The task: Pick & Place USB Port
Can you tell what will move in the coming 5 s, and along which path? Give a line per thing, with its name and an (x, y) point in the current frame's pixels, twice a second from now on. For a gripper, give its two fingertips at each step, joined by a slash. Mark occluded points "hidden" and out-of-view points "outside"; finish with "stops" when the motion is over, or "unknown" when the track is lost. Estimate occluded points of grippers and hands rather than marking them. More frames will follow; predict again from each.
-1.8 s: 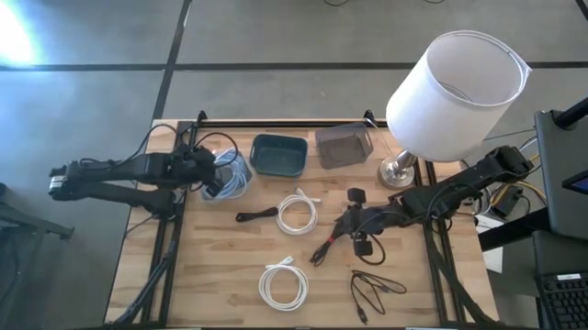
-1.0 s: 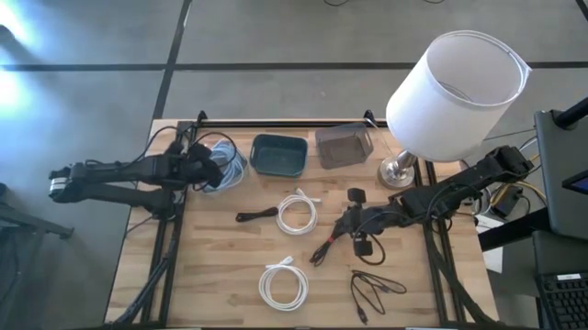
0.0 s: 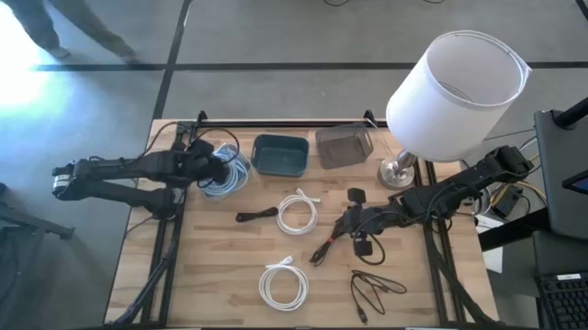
bundled black cable: (256, 214) (256, 214) (256, 214) (256, 214) (256, 215) (259, 214) (269, 190) hidden hidden hidden (284, 160)
robot's left gripper: (206, 150)/(217, 156) (236, 155)/(243, 165) (259, 191)/(261, 201) (266, 202)/(266, 213) (270, 205)/(270, 216) (268, 214)/(268, 217) (283, 185)/(284, 187) (292, 156)/(293, 159) (293, 155)/(294, 160) (292, 150)/(294, 160) (289, 154)/(291, 164)
robot's right gripper: (336, 229)/(336, 223) (333, 228)/(332, 224) (325, 230)/(324, 225) (319, 232)/(319, 226) (316, 232)/(316, 224) (319, 233)/(319, 223) (319, 233)/(320, 223) (320, 233)/(320, 223) (324, 238)/(323, 228) (329, 240)/(330, 230) (333, 242)/(332, 233)

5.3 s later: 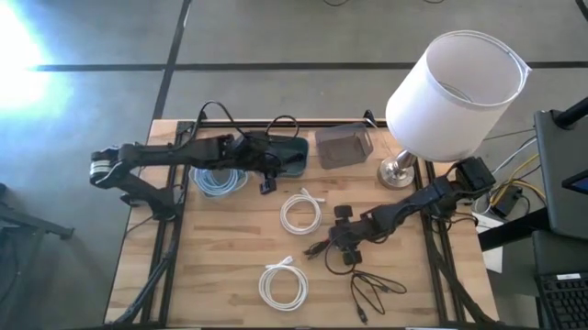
black cable with red tie: (324, 245) (318, 242) (295, 225) (287, 223) (287, 222) (289, 219) (290, 209) (288, 173) (280, 155) stops
robot's left gripper: (284, 160)/(286, 170) (295, 195)/(294, 204) (297, 210)/(295, 219) (295, 216)/(293, 226) (293, 219)/(292, 227) (293, 220)/(293, 222) (293, 211)/(293, 214) (281, 175)/(281, 177) (272, 153)/(272, 155) (277, 157)/(277, 160) (277, 140)/(280, 148)
robot's right gripper: (334, 243)/(333, 235) (329, 242)/(329, 241) (306, 228)/(306, 227) (298, 226)/(298, 224) (301, 224)/(301, 223) (305, 225)/(306, 221) (318, 225)/(319, 216) (338, 229)/(340, 220) (347, 253)/(350, 246) (354, 270)/(358, 262) (366, 292)/(373, 282)

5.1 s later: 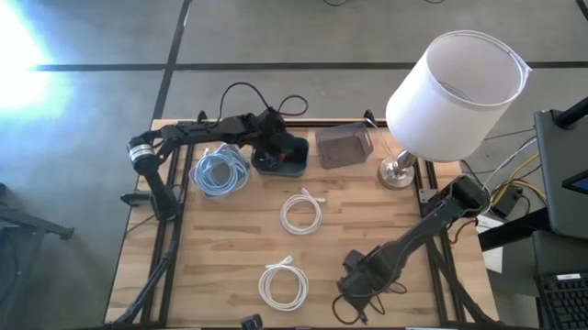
thin black USB cable: (374, 292) (377, 293) (376, 296) (376, 296) (372, 291) (355, 259) (342, 237) (325, 226) (304, 220) (299, 218) (298, 217)
robot's left gripper: (278, 139)/(281, 148) (290, 146)/(293, 155) (293, 152)/(295, 161) (293, 152)/(295, 161) (298, 166)/(299, 175) (313, 213)/(308, 223) (308, 228)/(305, 239) (303, 215)/(300, 226) (303, 205)/(302, 216) (299, 204)/(299, 214) (299, 207)/(299, 210)
robot's right gripper: (366, 291)/(373, 281) (366, 290)/(373, 280) (367, 291)/(373, 283) (370, 288)/(376, 280) (372, 285)/(372, 285) (352, 251)/(352, 250) (337, 230)/(338, 230) (315, 217)/(315, 217) (307, 216)/(307, 215) stops

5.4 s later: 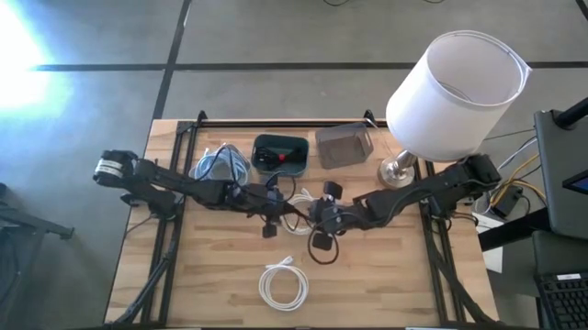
thin black USB cable: (298, 215) (276, 173) (280, 153) (286, 152) (282, 153) stops
robot's left gripper: (294, 206)/(294, 210) (277, 163)/(278, 165) (276, 145)/(276, 147) (282, 151)/(283, 152) (270, 145)/(272, 147) (265, 140)/(270, 148) (264, 141)/(269, 149) (267, 145)/(271, 154) (269, 151)/(273, 159) (274, 166)/(276, 174) (282, 190)/(283, 198)
robot's right gripper: (305, 217)/(307, 210) (321, 213)/(323, 205) (324, 214)/(326, 206) (327, 215)/(329, 207) (326, 215)/(328, 207) (316, 211)/(319, 203) (316, 204)/(319, 198) (308, 203)/(312, 198) (306, 202)/(310, 198) (309, 202)/(309, 201) (309, 196)/(310, 195)

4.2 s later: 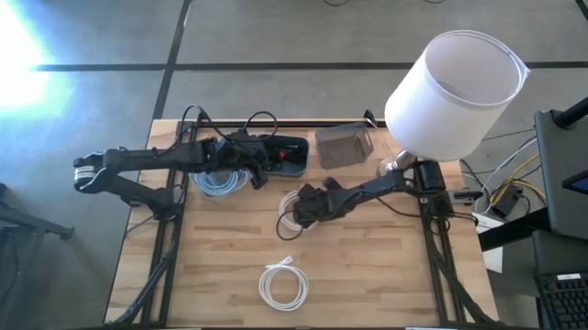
coiled white cable: (300, 210) (300, 210) (300, 210) (300, 210) (299, 207) (306, 196) (334, 190) (342, 168) (345, 152) (348, 141) (344, 136)
robot's left gripper: (269, 152)/(272, 160) (275, 181)/(276, 189) (284, 190)/(285, 197) (288, 197)/(289, 203) (289, 198)/(289, 200) (295, 187)/(295, 189) (323, 180)/(323, 182) (335, 175)/(335, 177) (329, 135)/(330, 136) (339, 131)/(340, 133) (338, 123)/(339, 124)
robot's right gripper: (310, 200)/(312, 198) (308, 200)/(309, 199) (309, 195)/(310, 194) (309, 195)/(310, 194) (306, 201)/(309, 196) (321, 208)/(326, 200) (354, 216)/(359, 210) (365, 211)/(370, 207) (366, 215)/(371, 211) stops

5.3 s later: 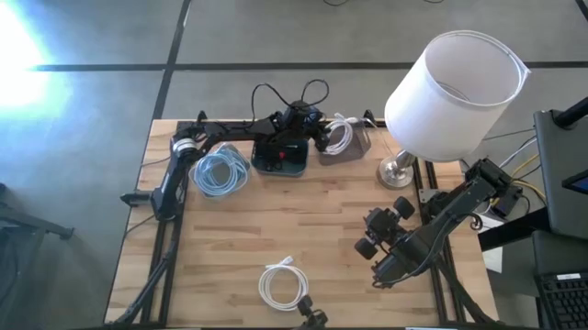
robot's left gripper: (329, 126)/(330, 128) (330, 127)/(331, 130) (328, 128)/(329, 131) (317, 117)/(322, 126) (307, 145)/(309, 155) (293, 219)/(290, 231) (280, 233)/(278, 245) (281, 233)/(279, 244) (286, 250)/(283, 262) (286, 262)/(282, 273) (285, 262)/(285, 263)
robot's right gripper: (365, 217)/(369, 212) (364, 217)/(368, 213) (364, 217)/(368, 213) (365, 217)/(368, 214) (364, 217)/(367, 214) (353, 229)/(356, 226) (344, 232)/(345, 229) (334, 236)/(334, 233) (336, 236)/(337, 233) (336, 236)/(336, 233) (329, 231)/(329, 228)

